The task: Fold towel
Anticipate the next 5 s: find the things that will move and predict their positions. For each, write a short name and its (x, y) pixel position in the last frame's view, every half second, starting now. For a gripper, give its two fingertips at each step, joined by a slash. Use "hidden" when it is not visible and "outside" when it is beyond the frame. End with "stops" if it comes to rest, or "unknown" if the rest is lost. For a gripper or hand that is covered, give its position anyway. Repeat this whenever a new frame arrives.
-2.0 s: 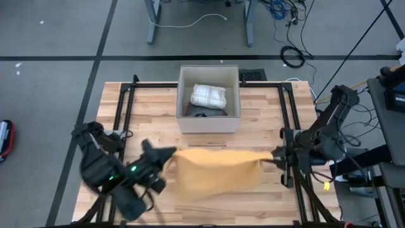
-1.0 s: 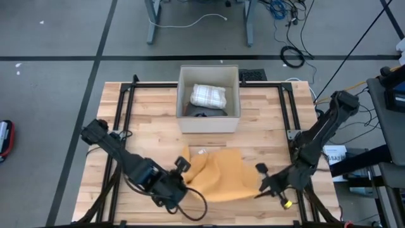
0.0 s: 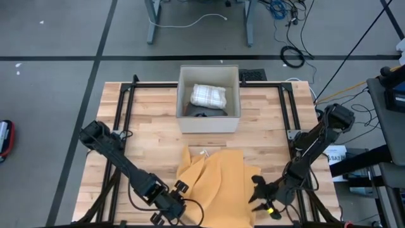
orange towel: (217, 191) (217, 191) (217, 191) (217, 191) (217, 191) (218, 193) (221, 192) (222, 192) (224, 191) stops
robot's left gripper: (181, 208)/(177, 213) (182, 201)/(178, 207) (182, 200)/(179, 206) (183, 199)/(179, 205) (182, 199)/(179, 205) (182, 197)/(179, 203) (184, 193)/(180, 199) stops
robot's right gripper: (252, 212)/(249, 205) (238, 165)/(240, 158) (238, 154)/(240, 149) (238, 157)/(239, 153) (238, 161)/(238, 161) (258, 180)/(258, 180) (262, 183)/(263, 183) (264, 182)/(264, 182) (268, 180)/(268, 179) (270, 181)/(272, 177) (269, 183)/(272, 177)

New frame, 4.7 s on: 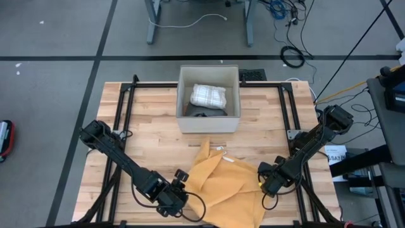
orange towel: (226, 191) (226, 191) (226, 191) (226, 191) (228, 190) (231, 187) (233, 183) (231, 179) stops
robot's left gripper: (185, 192)/(182, 197) (186, 190)/(183, 196) (186, 190)/(183, 196) (188, 191)/(185, 197) (188, 191)/(185, 197) (192, 182)/(189, 188) (201, 168)/(200, 174) (206, 157)/(206, 163) (207, 157)/(206, 163) (202, 157)/(201, 162) (209, 145)/(209, 150)
robot's right gripper: (270, 182)/(273, 176) (270, 183)/(273, 176) (268, 184)/(271, 178) (270, 182)/(273, 177) (270, 182)/(271, 181) (274, 175)/(274, 175) (268, 173)/(268, 173) (264, 155)/(264, 155) (265, 149)/(265, 149) (272, 167)/(272, 166) (265, 175)/(265, 175)

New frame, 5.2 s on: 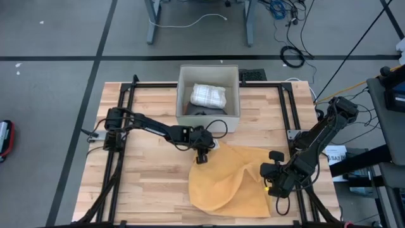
orange towel: (230, 179) (229, 179) (228, 180) (226, 181) (229, 178) (227, 170) (223, 168) stops
robot's left gripper: (209, 145)/(209, 150) (208, 150)/(208, 150) (209, 152)/(209, 152) (204, 158)/(204, 158) (208, 162)/(208, 162) (196, 152)/(196, 152) (187, 158)/(187, 158) (185, 148)/(185, 153) (190, 164)/(190, 172) (193, 197)/(190, 205) (195, 199)/(192, 207)
robot's right gripper: (264, 176)/(264, 175) (263, 176)/(263, 176) (263, 176)/(263, 175) (270, 163)/(270, 162) (273, 137)/(273, 136) (264, 142)/(264, 142) (269, 128)/(269, 128) (268, 133)/(272, 127) (260, 166)/(262, 158) (266, 192)/(265, 185) (267, 190)/(267, 183)

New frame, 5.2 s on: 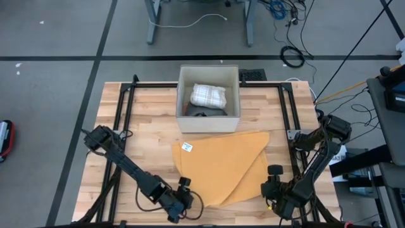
orange towel: (223, 167) (223, 167) (223, 167) (223, 167) (223, 167) (218, 166) (216, 172) (216, 175) (217, 174) (220, 171) (221, 170)
robot's left gripper: (193, 200)/(191, 208) (196, 197)/(194, 205) (199, 200)/(196, 208) (202, 195)/(199, 202) (203, 195)/(202, 197) (190, 194)/(190, 194) (179, 191)/(177, 194) (180, 214)/(174, 221) (187, 216)/(183, 222) (197, 200)/(194, 206) (199, 195)/(197, 199)

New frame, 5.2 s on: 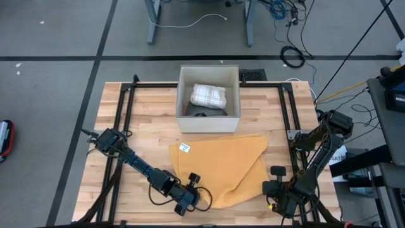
orange towel: (221, 169) (219, 165) (216, 170) (216, 177) (216, 178) (217, 178) (218, 178) (224, 181) stops
robot's left gripper: (198, 196)/(198, 196) (173, 194)/(173, 194) (173, 192)/(172, 193) (170, 208)/(167, 211) (183, 177)/(181, 181) (182, 157)/(181, 160) (180, 160)/(180, 163) (185, 158)/(184, 161) (190, 145)/(190, 148) (191, 147)/(191, 152) (192, 149)/(192, 152)
robot's right gripper: (268, 189)/(268, 189) (269, 189)/(269, 189) (269, 190)/(269, 190) (269, 192)/(269, 192) (274, 204)/(274, 198) (263, 194)/(263, 190) (262, 192)/(263, 188) (271, 196)/(272, 193) (267, 199)/(267, 195) (264, 199)/(265, 192) (263, 199)/(265, 192)

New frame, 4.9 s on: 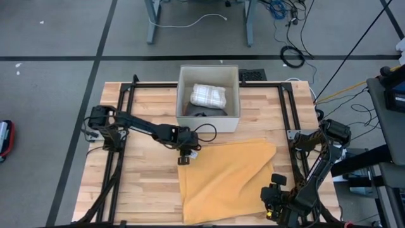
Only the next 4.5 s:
orange towel: (227, 181) (227, 182) (224, 179) (221, 176) stops
robot's left gripper: (191, 148)/(191, 152) (192, 153)/(192, 153) (192, 155)/(192, 155) (180, 151)/(180, 151) (178, 150)/(178, 152) (181, 149)/(181, 154) (183, 149)/(183, 154) (183, 149)/(183, 154) (188, 150)/(188, 155) (193, 152)/(193, 157)
robot's right gripper: (263, 199)/(265, 192) (263, 200)/(264, 192) (262, 200)/(263, 193) (261, 197)/(262, 190) (263, 196)/(265, 189) (269, 195)/(272, 188) (270, 199)/(271, 195) (275, 201)/(275, 201) (273, 202)/(275, 197) (269, 200)/(271, 196)

